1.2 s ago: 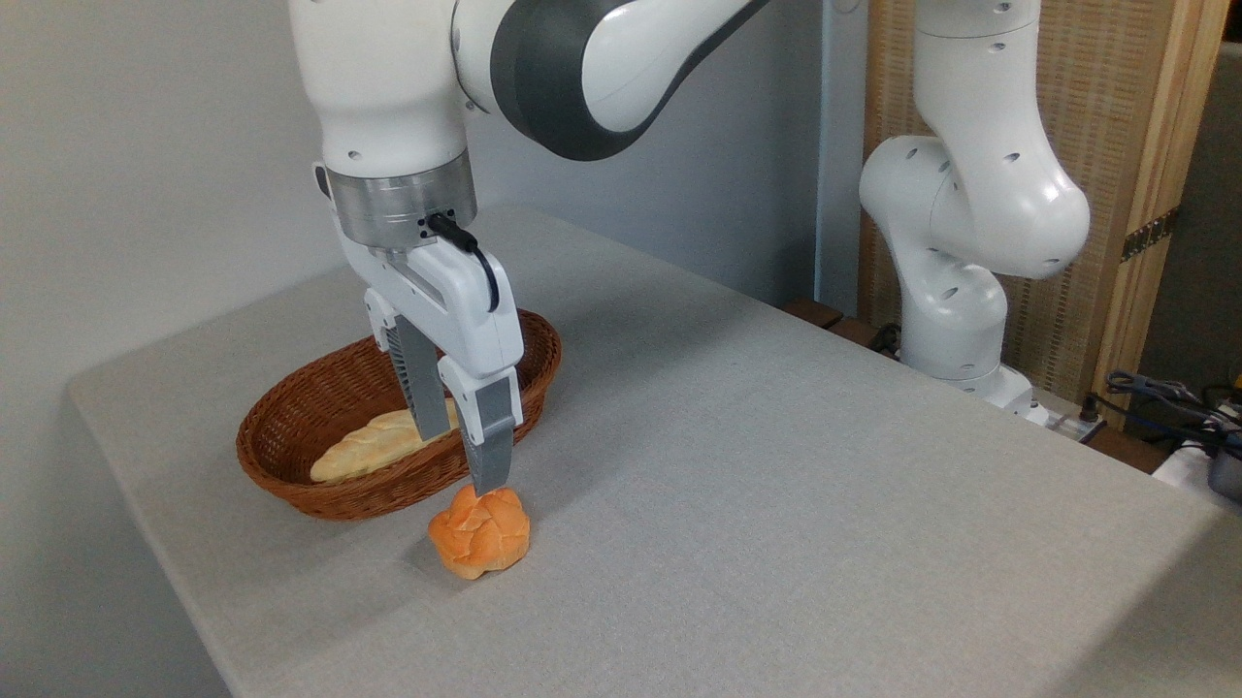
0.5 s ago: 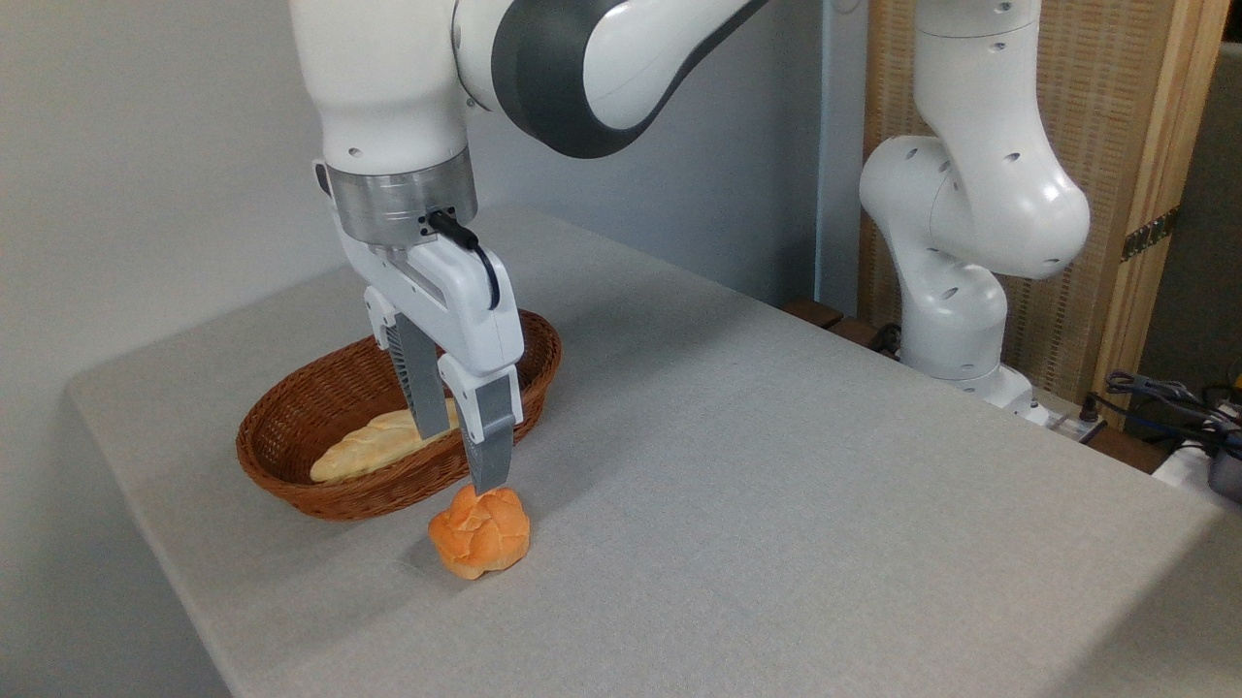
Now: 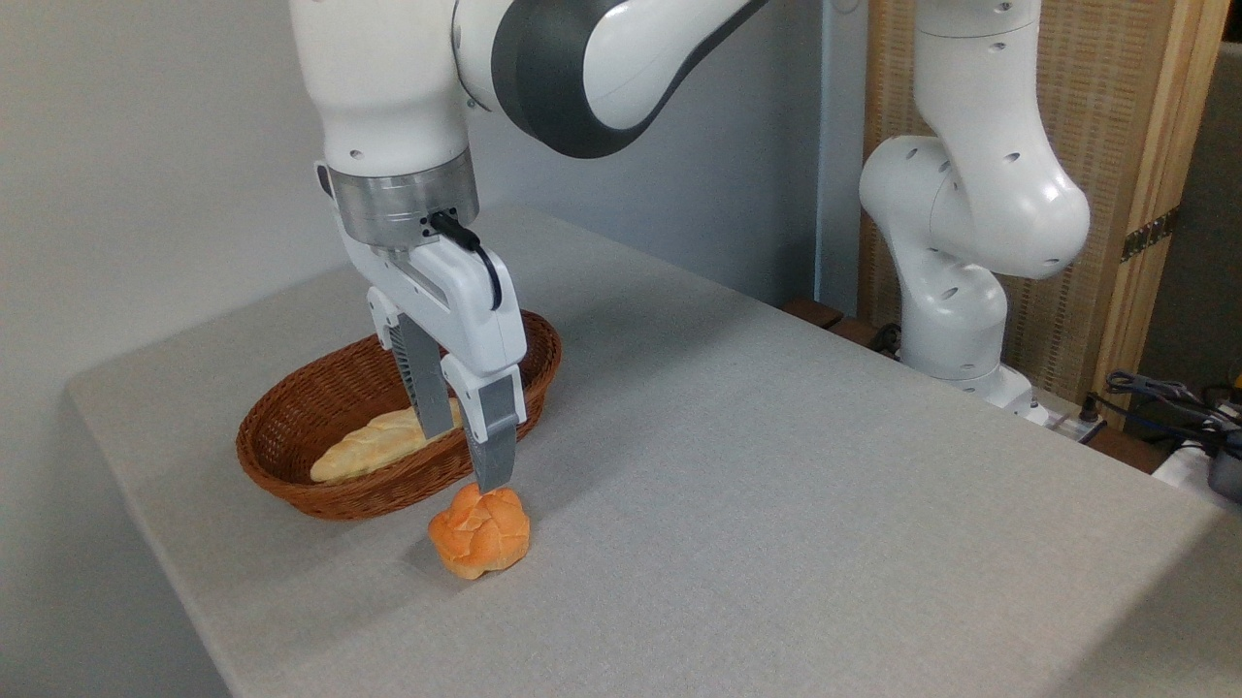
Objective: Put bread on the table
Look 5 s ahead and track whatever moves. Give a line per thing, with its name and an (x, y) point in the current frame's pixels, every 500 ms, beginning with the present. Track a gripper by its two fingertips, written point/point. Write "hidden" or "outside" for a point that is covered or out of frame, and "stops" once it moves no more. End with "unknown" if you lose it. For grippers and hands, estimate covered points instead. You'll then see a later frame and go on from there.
braided bread loaf: (396, 442) (396, 442) (396, 442) (396, 442) (396, 442) (397, 442) (398, 443) (397, 443) (389, 436) (370, 419) (359, 390)
robot gripper: (439, 436)/(491, 491) (437, 433)/(489, 487) (429, 420)/(479, 473) (404, 388)/(457, 432) (383, 375)/(443, 410) (380, 405)/(438, 440) (379, 420)/(436, 454) (385, 425)/(430, 453) (385, 423)/(415, 441) (368, 401)/(396, 418) (358, 368)/(387, 388)

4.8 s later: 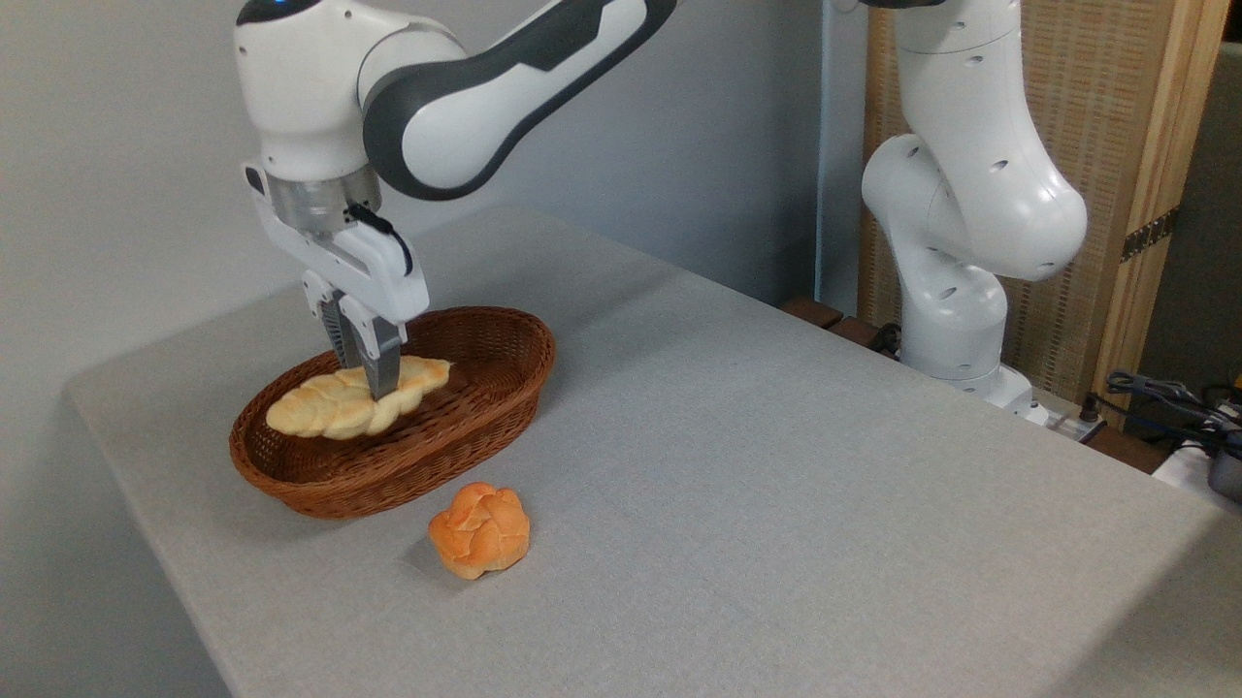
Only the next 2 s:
braided bread loaf: (357, 399) (378, 394) (472, 477) (598, 601) (601, 609)
robot gripper: (357, 380)/(384, 399) (375, 369)/(407, 390) (454, 434)/(491, 459) (524, 512)/(569, 535) (424, 452)/(486, 503)

